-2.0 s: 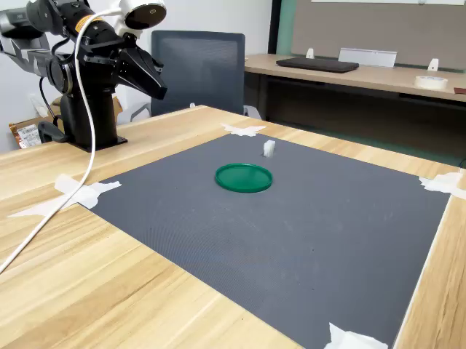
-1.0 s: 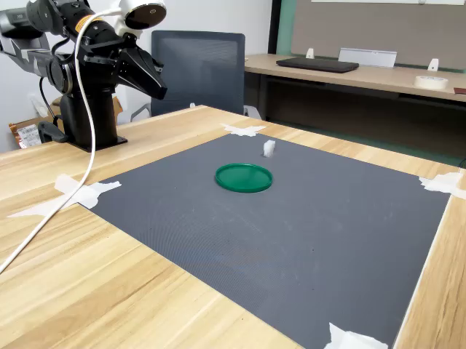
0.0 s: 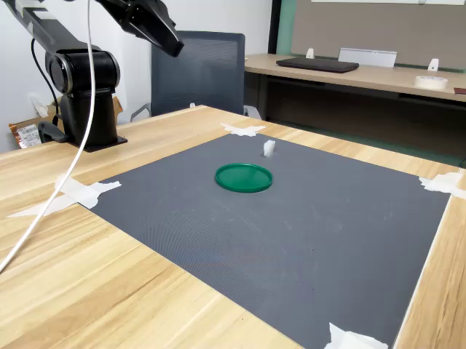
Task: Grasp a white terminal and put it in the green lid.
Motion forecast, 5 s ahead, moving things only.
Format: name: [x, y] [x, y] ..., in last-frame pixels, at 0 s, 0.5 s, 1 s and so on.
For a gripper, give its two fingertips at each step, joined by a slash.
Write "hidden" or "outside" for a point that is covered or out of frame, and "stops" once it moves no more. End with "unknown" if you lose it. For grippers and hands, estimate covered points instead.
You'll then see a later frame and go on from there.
black robot gripper: [180, 50]/[177, 52] [206, 38]/[202, 39] [224, 30]/[222, 32] [236, 26]/[237, 27] [243, 42]/[246, 42] [246, 61]/[257, 60] [255, 69]/[276, 65] [251, 98]/[273, 98] [254, 115]/[279, 118] [258, 130]/[287, 136] [256, 140]/[285, 146]

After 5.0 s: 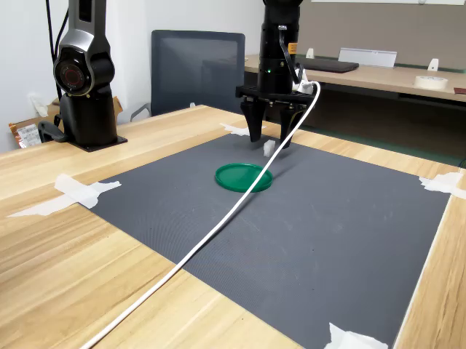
white terminal: [269, 148] [269, 148] [269, 148] [268, 148] [270, 141] [283, 118] [287, 101] [269, 101] [236, 119] [234, 143] [245, 158]
black robot gripper: [256, 140]/[285, 146] [253, 144]/[282, 151] [253, 149]/[281, 156] [257, 150]/[277, 155] [266, 145]/[274, 148] [280, 121]/[288, 124] [285, 105]/[292, 106] [270, 105]/[274, 107] [240, 123]/[241, 126] [241, 146]/[240, 149] [244, 153]/[247, 159]

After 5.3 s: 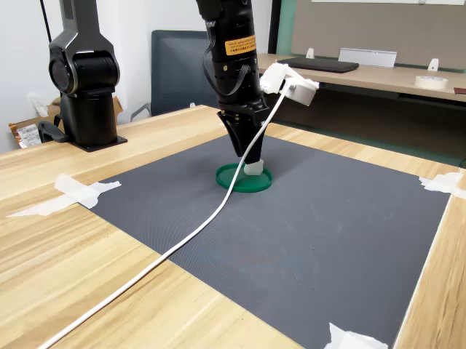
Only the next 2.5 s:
black robot gripper: [245, 155]/[253, 162] [251, 132]/[262, 137] [266, 36]/[272, 38] [217, 28]/[219, 31] [172, 52]/[170, 55] [167, 101]/[164, 104]

